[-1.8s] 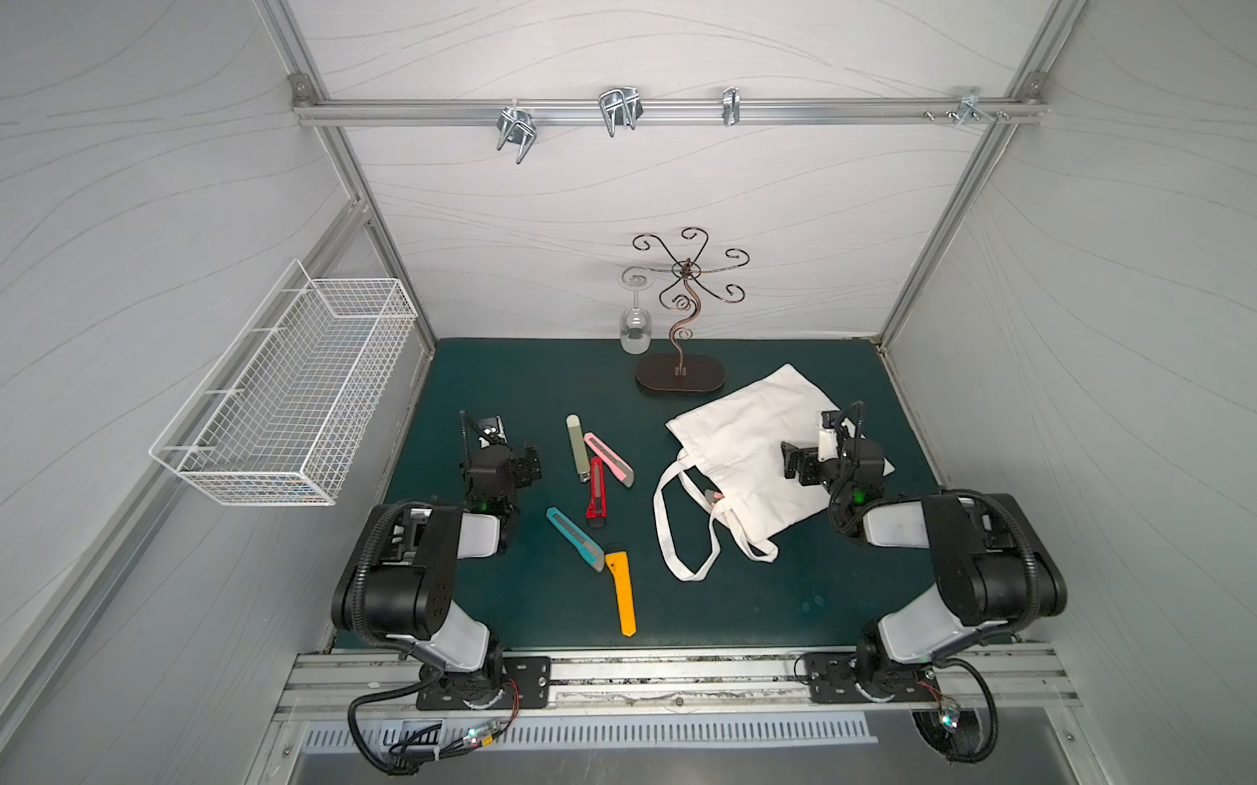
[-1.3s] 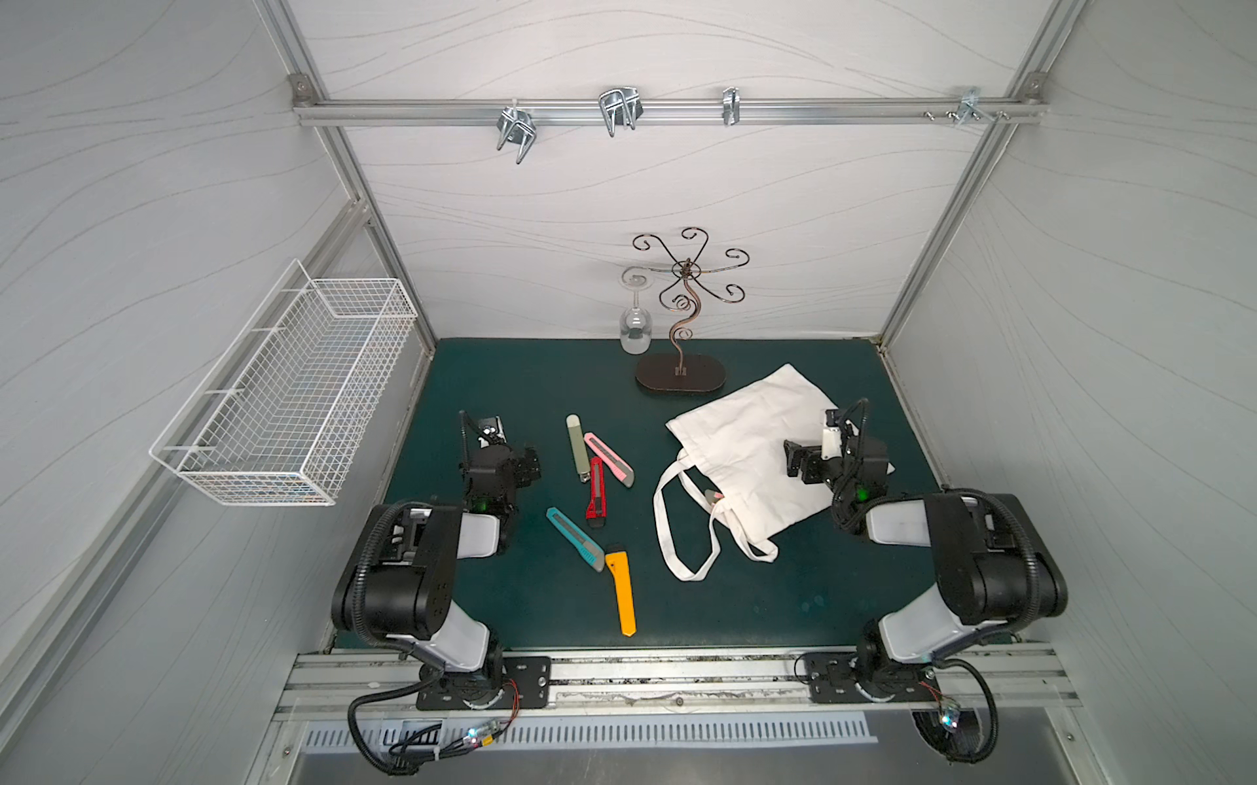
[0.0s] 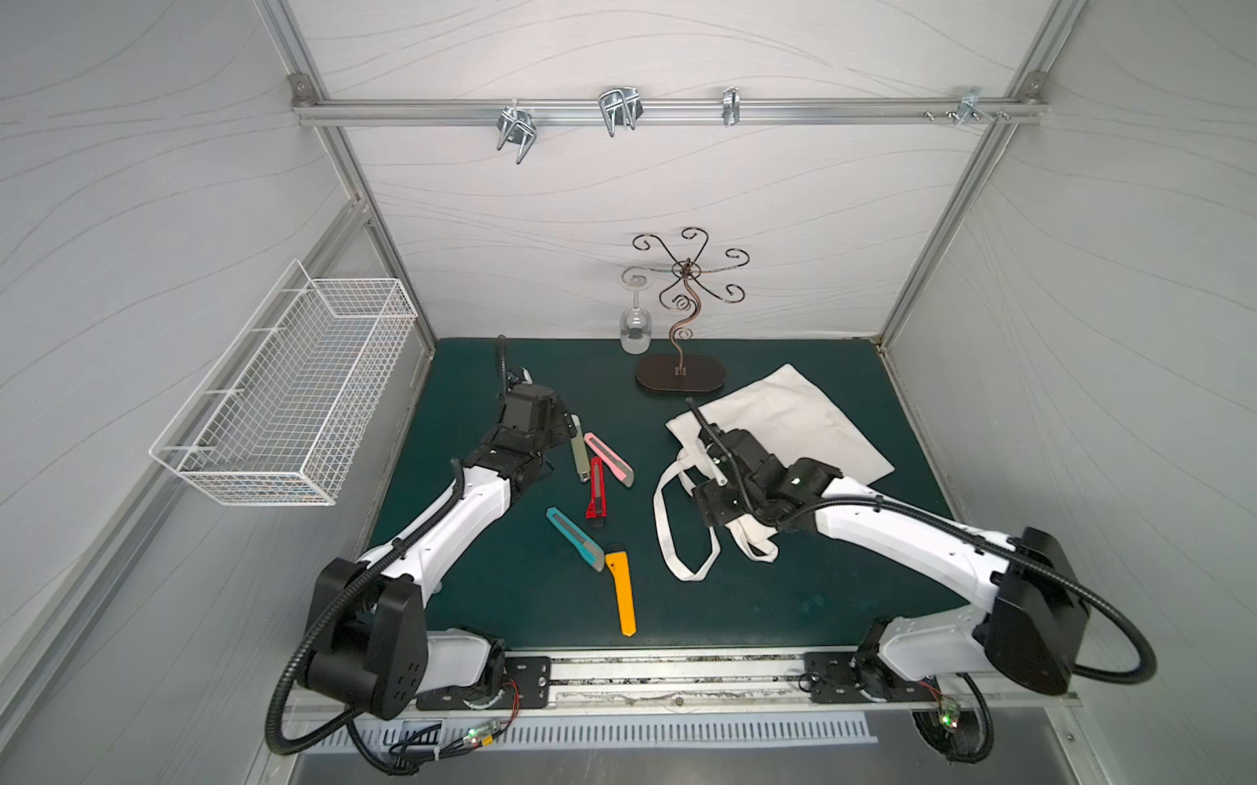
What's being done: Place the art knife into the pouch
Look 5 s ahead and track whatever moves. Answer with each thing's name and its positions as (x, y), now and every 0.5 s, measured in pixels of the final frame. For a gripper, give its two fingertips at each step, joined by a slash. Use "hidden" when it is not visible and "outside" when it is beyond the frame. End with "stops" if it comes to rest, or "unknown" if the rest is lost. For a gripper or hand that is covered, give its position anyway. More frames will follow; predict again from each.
white cloth tote bag: (768, 457) (768, 457) (768, 457) (770, 456) (774, 455) (774, 455) (774, 455) (774, 455) (770, 451) (756, 444) (739, 438)
robot's left gripper: (529, 421)/(564, 409) (534, 441)/(567, 426) (533, 448)/(566, 432) (535, 443)/(567, 429) (557, 447)/(589, 435) (560, 447)/(592, 435) (565, 449)/(596, 436) (567, 450)/(597, 437) (567, 449)/(597, 437) (567, 434)/(597, 421) (590, 431)/(617, 417)
robot's right gripper: (696, 500)/(730, 483) (672, 565)/(698, 545) (672, 563)/(673, 563) (778, 401)/(779, 401) (785, 458)/(808, 470) (723, 466)/(758, 457) (719, 487)/(745, 473) (730, 494)/(748, 481) (740, 484)/(741, 483) (728, 414)/(729, 414) (739, 407)/(740, 408)

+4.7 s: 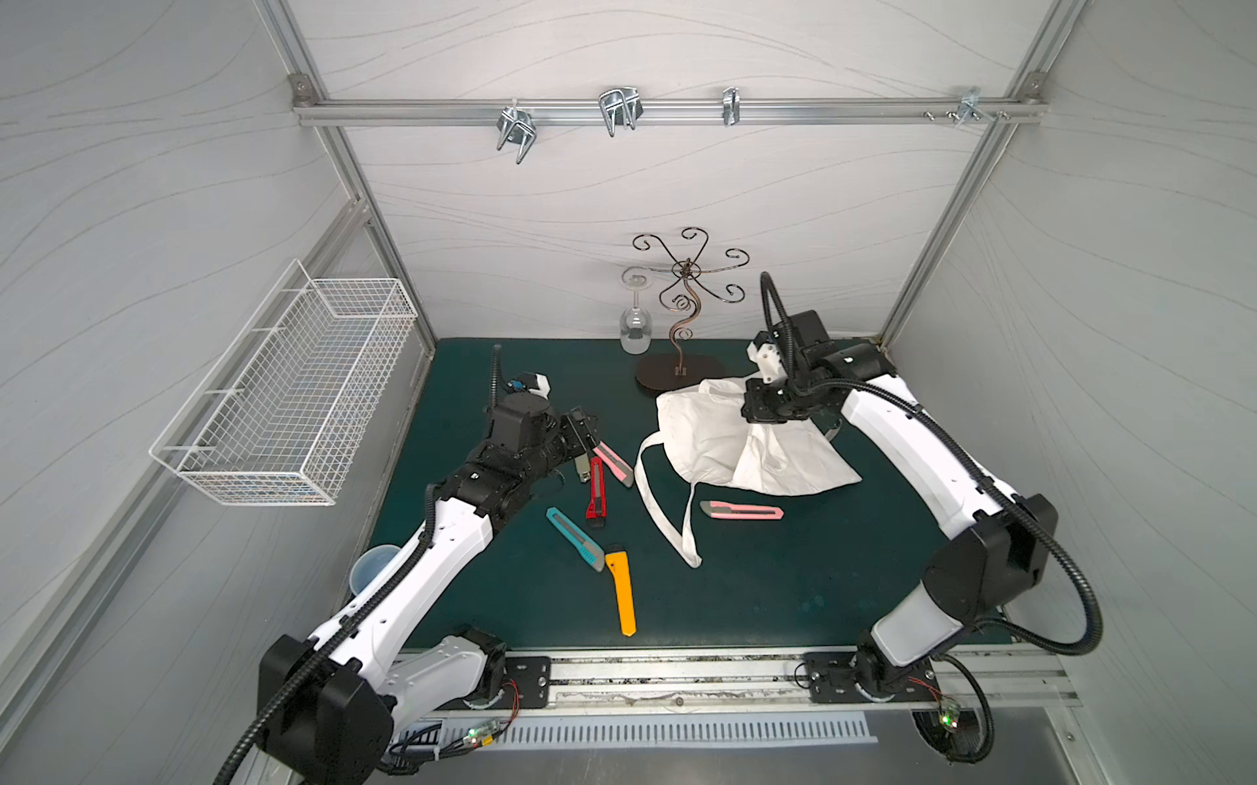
white cloth tote bag: (748, 442) (733, 436) (719, 427) (711, 418) (709, 414) (656, 396) (641, 428) (656, 410) (671, 420) (666, 428) (669, 431)
robot's left gripper: (571, 430)/(600, 416) (612, 435)/(637, 422) (633, 446)/(655, 431) (644, 448)/(665, 434) (667, 428)/(668, 428) (620, 354)/(621, 354) (604, 394)/(604, 393) (610, 351)/(610, 350) (619, 395)/(619, 394) (630, 390)/(630, 390) (636, 393)/(636, 393)
robot's right gripper: (743, 413)/(744, 413) (736, 398)/(737, 398) (736, 386)/(737, 387) (738, 377)/(739, 377) (746, 379)/(747, 379) (741, 395)/(742, 395) (719, 439)/(721, 439) (741, 387)/(742, 387) (741, 403)/(749, 403) (771, 385)/(809, 388) (770, 451)/(801, 453)

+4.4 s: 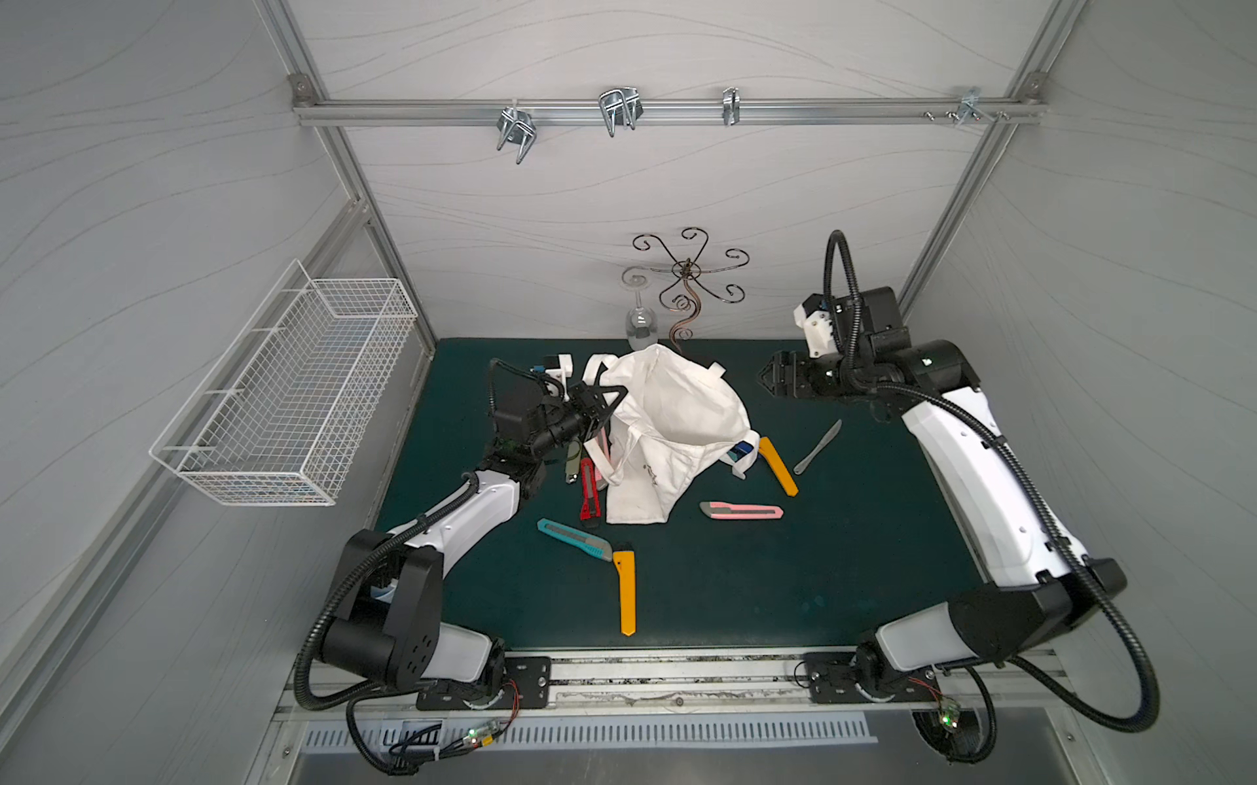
orange art knife: (776, 465) (776, 465) (776, 465) (776, 465) (780, 449) (763, 430) (714, 421) hidden (666, 447) (664, 449) hidden
robot's right gripper: (758, 379)/(795, 380) (771, 448)/(803, 451) (764, 458)/(793, 456) (764, 464)/(787, 462) (766, 467)/(777, 466) (765, 403)/(777, 401) (707, 429)/(718, 425) (682, 419)/(708, 408) (796, 420)/(827, 430) (759, 483)/(787, 498) (751, 503)/(773, 523)

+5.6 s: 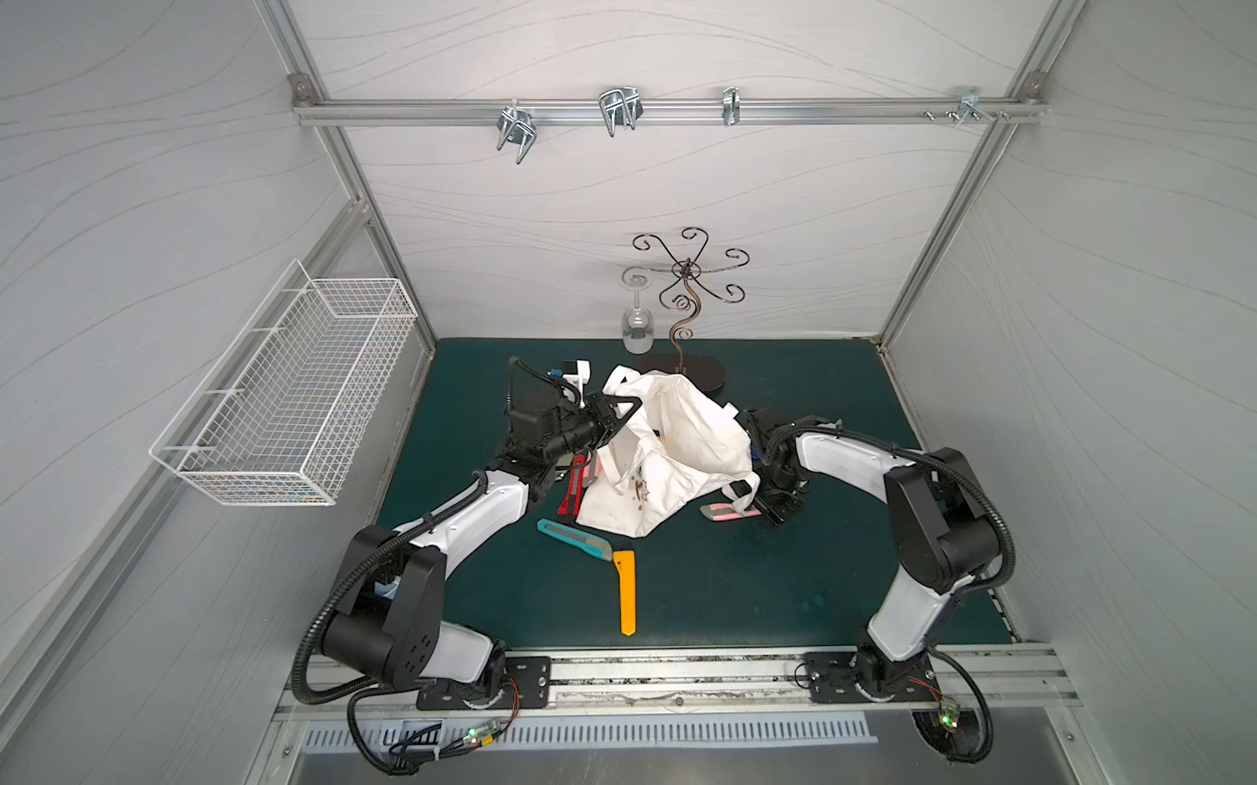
pink art knife: (740, 508) (739, 508) (738, 508) (737, 509) (736, 510) (743, 505) (775, 469) (760, 398) (693, 428) hidden hidden
robot's right gripper: (749, 511)/(766, 529) (749, 503)/(766, 520) (747, 481)/(766, 499) (742, 490)/(763, 505) (735, 497)/(748, 505) (743, 498)/(755, 504) (789, 444)/(802, 451) (771, 366)/(786, 371) (681, 406)/(698, 406) (747, 356)/(778, 362) (748, 412)/(778, 416)

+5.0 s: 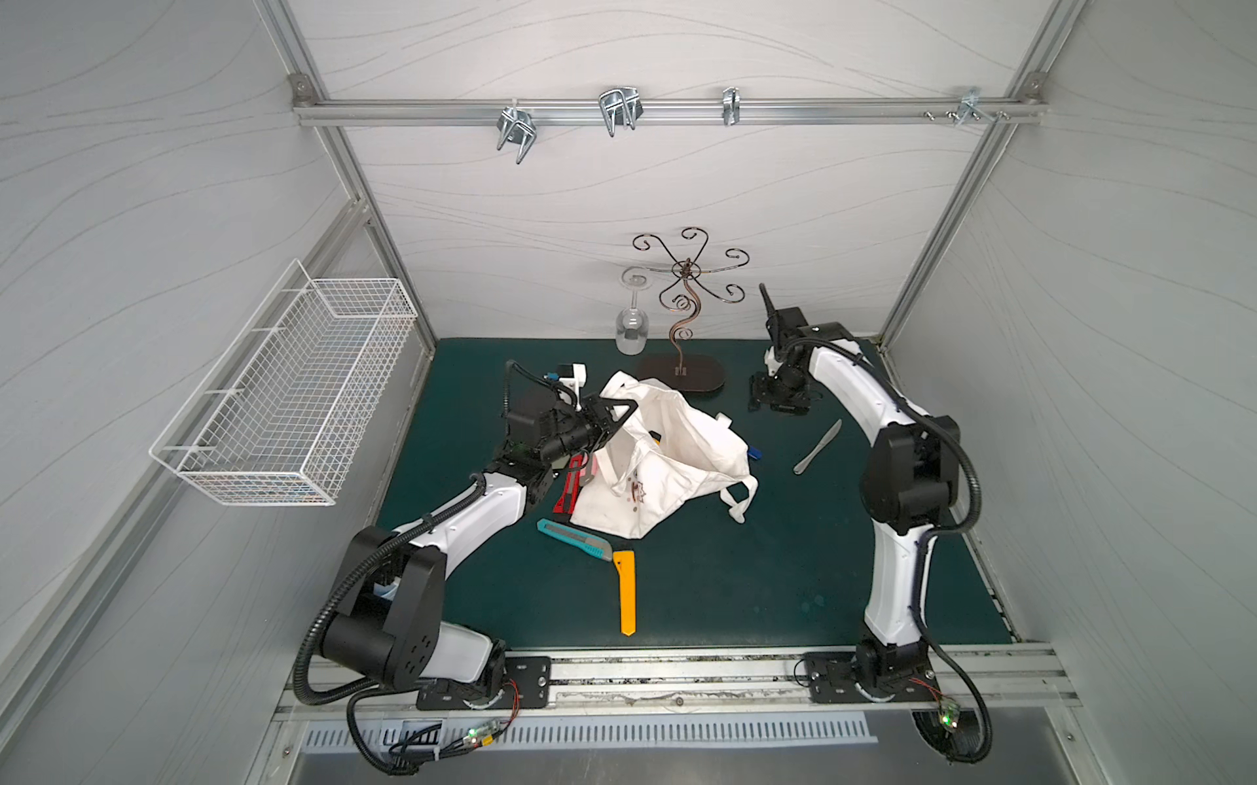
blue art knife: (740, 444) (740, 444) (740, 444) (744, 442) (750, 447) (750, 447) (760, 432) (755, 421) (720, 451) (699, 448) hidden
robot's right gripper: (749, 409)/(779, 412) (728, 423)/(757, 419) (718, 436)/(746, 429) (726, 438)/(744, 434) (735, 450)/(750, 448) (739, 451)/(749, 450) (754, 439)/(765, 436) (746, 416)/(759, 411) (717, 467)/(729, 460) (696, 442)/(713, 433) (721, 413)/(751, 403)

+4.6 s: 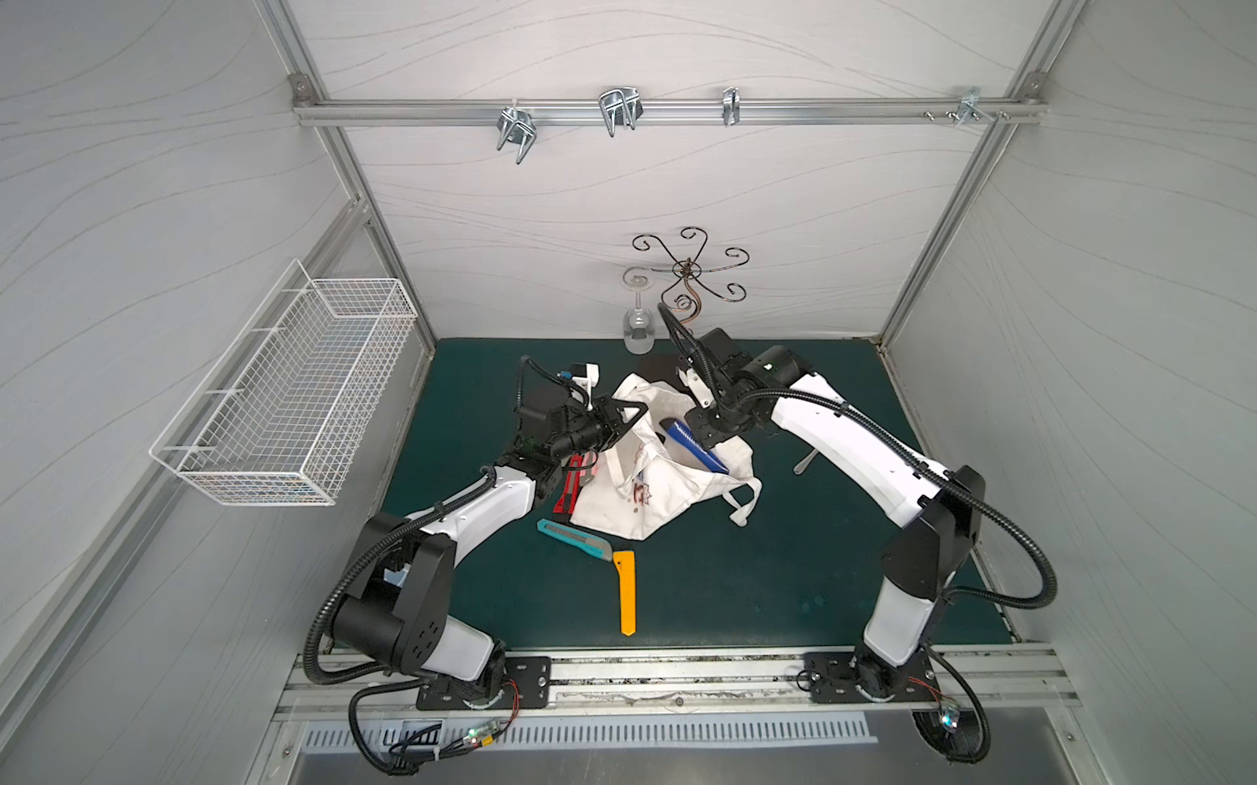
teal art knife: hidden hidden hidden hidden hidden hidden (746, 451) (748, 447) (757, 420) (734, 446) (712, 457)
robot's right gripper: (695, 437)/(720, 424) (743, 413)/(773, 408) (728, 444)/(760, 441) (696, 454)/(726, 443) (706, 452)/(722, 445) (735, 465)/(746, 462) (741, 470)/(760, 466) (740, 471)/(751, 468) (761, 426)/(774, 423) (741, 469)/(754, 463) (710, 471)/(722, 465)

